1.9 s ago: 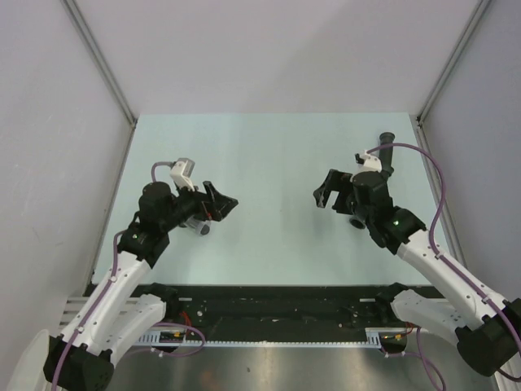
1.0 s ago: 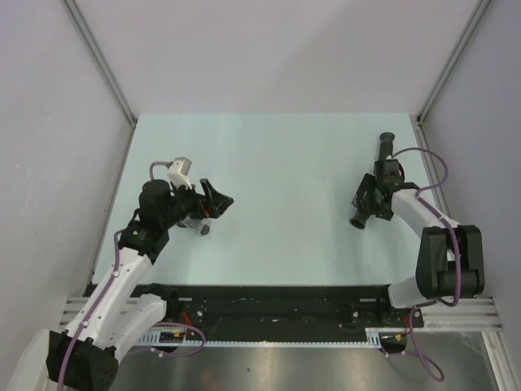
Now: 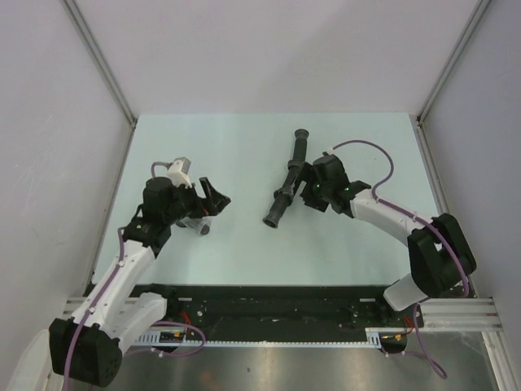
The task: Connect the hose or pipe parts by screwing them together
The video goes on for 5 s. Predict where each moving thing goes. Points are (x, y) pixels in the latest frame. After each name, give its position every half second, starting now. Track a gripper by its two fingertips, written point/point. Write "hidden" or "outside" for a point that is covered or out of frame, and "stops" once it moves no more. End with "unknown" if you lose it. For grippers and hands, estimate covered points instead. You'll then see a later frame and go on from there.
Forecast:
dark corrugated hose: (290, 179) (290, 179) (290, 179) (293, 176) (309, 179) (321, 186) (318, 192) (309, 197) (310, 201) (320, 214) (324, 231)
robot's left gripper: (208, 201)/(229, 199) (256, 181)/(280, 184) (269, 186)/(292, 192) (274, 192)/(292, 196) (268, 202)/(285, 207) (266, 212)/(282, 216) (260, 213)/(274, 216) (251, 215)/(265, 218) (252, 214)/(265, 216) (256, 217)/(269, 218) (237, 208)/(258, 211)
robot's right gripper: (286, 192)/(306, 202) (304, 164)/(322, 176) (286, 168)/(304, 179) (292, 167)/(302, 175) (307, 168)/(317, 176) (321, 179)/(333, 190) (314, 173)/(335, 174) (281, 212)/(285, 185) (276, 221)/(276, 201) (283, 227)/(285, 212) (282, 233)/(286, 218)

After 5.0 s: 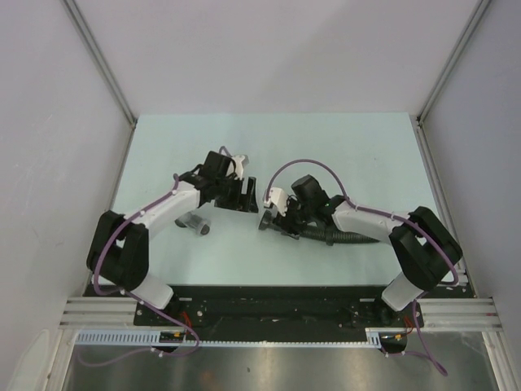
robot's left gripper: (237, 207)/(257, 210) (243, 207)/(260, 210) (253, 216)/(267, 219) (258, 216)/(267, 218) (265, 218)/(265, 218) (261, 216)/(261, 216) (261, 213)/(261, 213) (260, 210)/(260, 210) (263, 212)/(263, 212) (262, 213)/(262, 213) (258, 211)/(265, 213)
robot's right gripper: (282, 234)/(286, 218) (278, 232)/(286, 212) (276, 221)/(288, 205) (271, 227)/(282, 210) (269, 236)/(280, 216) (263, 236)/(273, 214) (260, 233)/(270, 209) (262, 225)/(273, 198) (259, 227)/(268, 201) (257, 223)/(264, 202) (257, 222)/(262, 204)

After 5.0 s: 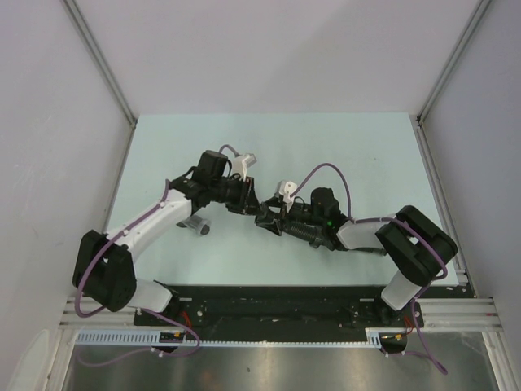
dark corrugated hose: (320, 236) (322, 237) (324, 237) (324, 237) (321, 237) (306, 233) (292, 231) (284, 231) stops
clear elbow pipe fitting: (192, 222) (192, 222) (192, 222) (192, 222) (193, 219) (200, 193) (200, 174) (199, 177) (203, 179) stops
robot's left gripper: (260, 212)/(264, 213) (210, 190)/(231, 184) (168, 222)/(184, 204) (180, 231)/(195, 212) (190, 229)/(198, 218) (203, 194)/(209, 184) (203, 178)/(208, 172) (202, 181)/(207, 175) (206, 183)/(211, 177) stops
robot's right gripper: (256, 222)/(262, 204) (260, 223)/(265, 205) (262, 223)/(267, 205) (262, 225)/(267, 207) (262, 227)/(267, 208) (256, 212)/(265, 194) (231, 212)/(240, 194) (222, 206)/(233, 188) (219, 205)/(230, 187) stops

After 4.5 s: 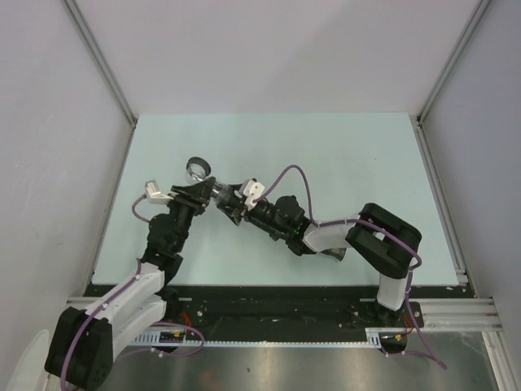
dark corrugated hose: (281, 230) (282, 229) (283, 229) (283, 229) (283, 230) (286, 229) (295, 230) (299, 229) (301, 227) stops
clear elbow pipe fitting: (204, 180) (206, 182) (208, 183) (208, 182) (210, 180) (212, 178) (222, 181) (228, 181) (232, 175) (236, 169) (237, 170)
robot's left gripper: (208, 183)/(213, 177) (209, 185)/(214, 180) (211, 185)/(216, 181) (212, 185)/(216, 181) (212, 181)/(217, 178) (217, 180)/(221, 179) (228, 184)/(232, 184) (233, 183)/(237, 184) (237, 177)/(241, 178) (241, 172)/(245, 174) (242, 173)/(245, 174)
robot's right gripper: (218, 205)/(228, 187) (218, 207)/(229, 189) (220, 208)/(229, 189) (221, 208)/(229, 189) (220, 204)/(229, 187) (227, 203)/(232, 187) (238, 207)/(239, 194) (243, 206)/(242, 197) (248, 199)/(245, 192) (253, 192)/(249, 188) (254, 192)/(251, 189)

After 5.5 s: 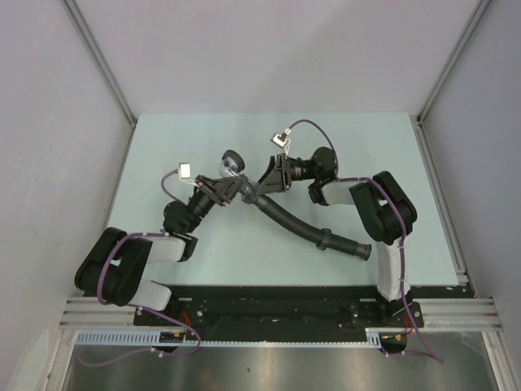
dark corrugated hose: (305, 228) (305, 231) (304, 234) (303, 236) (302, 237) (301, 239) (300, 239) (304, 228) (314, 218) (316, 220) (318, 223)
clear elbow pipe fitting: (237, 173) (236, 179) (234, 182) (234, 185) (233, 185) (232, 185) (230, 186) (231, 183) (243, 180) (248, 184) (252, 189)
robot's left gripper: (240, 176)/(244, 176) (239, 182)/(244, 181) (237, 186)/(242, 184) (236, 188)/(242, 186) (236, 188)/(241, 186) (236, 188)/(241, 186) (234, 189)/(240, 186) (235, 187)/(240, 185) (248, 182)/(251, 185) (256, 187)/(258, 195) (259, 189)/(260, 198)
robot's right gripper: (255, 191)/(251, 189) (259, 185)/(256, 183) (246, 168)/(262, 153) (244, 198)/(265, 178) (242, 211)/(261, 188) (236, 217)/(254, 196) (238, 211)/(251, 197) (244, 207)/(251, 192) (260, 202)/(258, 189) (267, 208)/(261, 198) (271, 209)/(264, 201)

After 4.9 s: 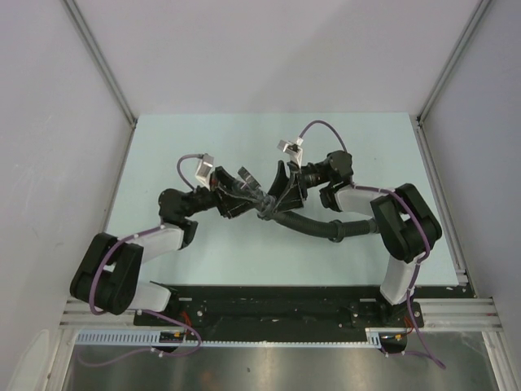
dark corrugated hose: (317, 223) (320, 222) (323, 221) (318, 213) (315, 215) (316, 217) (316, 217) (319, 219) (325, 217) (325, 221) (327, 217)
clear elbow pipe fitting: (252, 190) (250, 187) (254, 182) (250, 169) (241, 175) (239, 178) (239, 179) (241, 180) (245, 181) (246, 186) (248, 185)
robot's left gripper: (260, 190)/(260, 200) (251, 179)/(254, 193) (239, 181)/(243, 190) (226, 173)/(232, 183) (192, 145)/(211, 137) (205, 171)/(224, 164) (213, 176)/(227, 171) (223, 179)/(227, 177) (229, 178)/(232, 178) (227, 169)/(241, 177) (215, 175)/(235, 181)
robot's right gripper: (271, 211)/(263, 202) (271, 206)/(265, 198) (275, 200)/(269, 192) (265, 187)/(266, 175) (256, 199)/(261, 183) (254, 200)/(261, 183) (253, 200)/(260, 183) (257, 199)/(264, 182) (266, 195)/(268, 180) (269, 200)/(269, 185) (271, 199)/(274, 182)

